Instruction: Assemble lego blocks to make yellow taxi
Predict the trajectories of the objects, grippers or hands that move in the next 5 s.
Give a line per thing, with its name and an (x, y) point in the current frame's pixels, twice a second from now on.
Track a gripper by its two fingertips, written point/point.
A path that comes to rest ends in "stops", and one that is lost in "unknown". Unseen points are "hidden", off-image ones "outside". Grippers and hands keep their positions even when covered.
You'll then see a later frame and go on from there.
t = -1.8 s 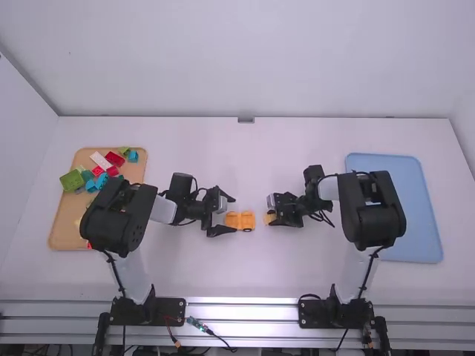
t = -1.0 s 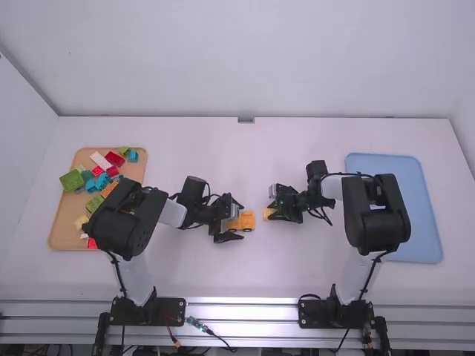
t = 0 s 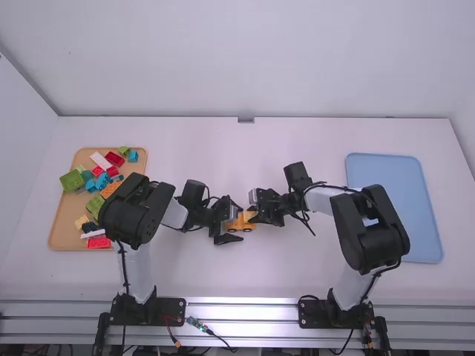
robot's right gripper: (249, 220)/(248, 212) (245, 222)/(244, 214) (244, 225)/(243, 217) (243, 221)/(243, 214) (246, 222)/(246, 214) (245, 225)/(246, 217) (244, 228)/(244, 214) (244, 216)/(244, 216) stops

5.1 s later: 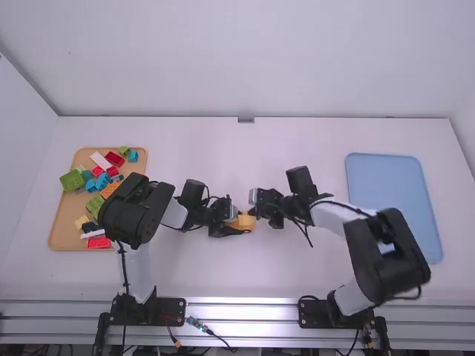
robot's left gripper: (242, 215)/(242, 230) (241, 211)/(242, 234) (238, 207)/(241, 233) (215, 189)/(223, 216) (103, 171)/(129, 157) (94, 209)/(94, 178) (86, 219)/(79, 190) (81, 218)/(75, 191) (83, 223)/(74, 201) (89, 228)/(81, 212) (90, 230)/(83, 219)
robot's right gripper: (248, 215)/(248, 215) (269, 217)/(283, 191) (273, 213)/(291, 188) (272, 208)/(290, 184) (269, 202)/(287, 177) stops

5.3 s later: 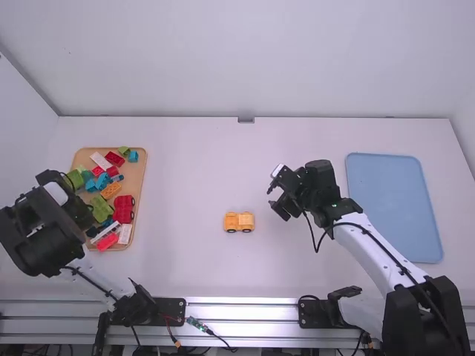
robot's left gripper: (87, 227)/(85, 223) (82, 217)/(80, 214) (112, 200)/(111, 195) (164, 208)/(164, 203) (190, 214)/(191, 209) (199, 223)/(200, 218) (204, 228)/(207, 214) (202, 232)/(207, 211) (198, 223)/(208, 201) (198, 175)/(227, 174) (211, 186)/(216, 210)
robot's right gripper: (270, 202)/(288, 176) (270, 201)/(288, 176) (270, 201)/(288, 176) (270, 201)/(288, 176) (270, 201)/(289, 177) (270, 201)/(289, 177) (270, 201)/(289, 177) (270, 201)/(289, 177) (270, 201)/(289, 177) (270, 201)/(289, 177) (261, 208)/(274, 180)

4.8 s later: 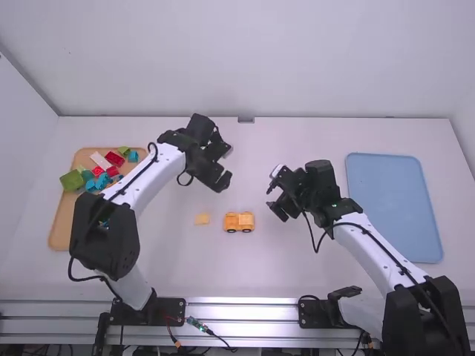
robot's left gripper: (204, 169)/(226, 185) (206, 184)/(204, 212) (207, 197)/(207, 226) (206, 200)/(208, 228) (206, 200)/(208, 227) (206, 200)/(208, 227) (206, 201)/(208, 226) (205, 209)/(206, 229) (206, 209)/(207, 225) (205, 214)/(206, 222) (210, 209)/(210, 216)
robot's right gripper: (267, 203)/(285, 178) (254, 217)/(260, 187) (245, 227)/(246, 198) (239, 237)/(238, 209) (234, 236)/(236, 207) (238, 234)/(240, 207) (237, 230)/(239, 213) stops

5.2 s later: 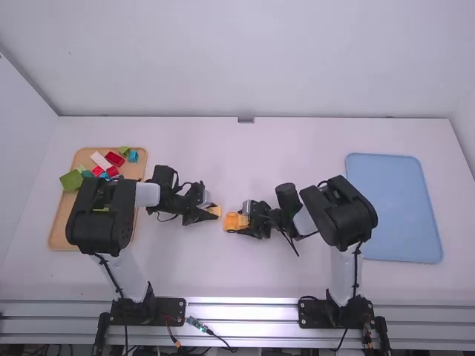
yellow lego brick: (214, 211) (229, 212) (228, 218) stops
robot's left gripper: (217, 208)/(217, 216) (233, 208)/(233, 216) (231, 214)/(231, 221) (231, 214)/(231, 222) (230, 215)/(231, 223) (232, 214)/(232, 222) (233, 212)/(233, 220) (233, 214)/(233, 221) (233, 214)/(233, 221) (233, 211)/(233, 225) (230, 199)/(231, 227)

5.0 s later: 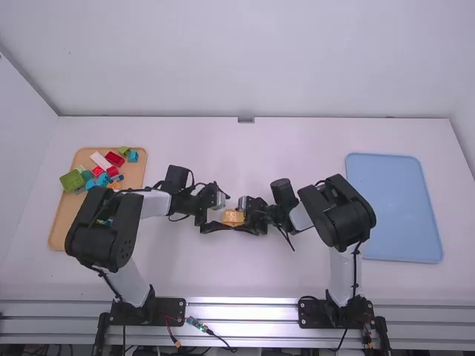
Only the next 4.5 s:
robot's left gripper: (230, 199)/(231, 227) (231, 209)/(231, 209) (235, 212)/(235, 212) (234, 216)/(234, 216) (235, 216)/(235, 216) (221, 196)/(222, 199) (175, 145)/(192, 162) (148, 138)/(170, 142) (119, 145)/(148, 153) (94, 171)/(120, 177)
robot's right gripper: (235, 227)/(236, 211) (235, 227)/(236, 211) (235, 227)/(236, 211) (234, 228)/(235, 212) (234, 228)/(235, 212) (235, 226)/(237, 211) (236, 232)/(238, 206) (245, 230)/(251, 205) (255, 219)/(265, 193) (253, 203)/(266, 175)

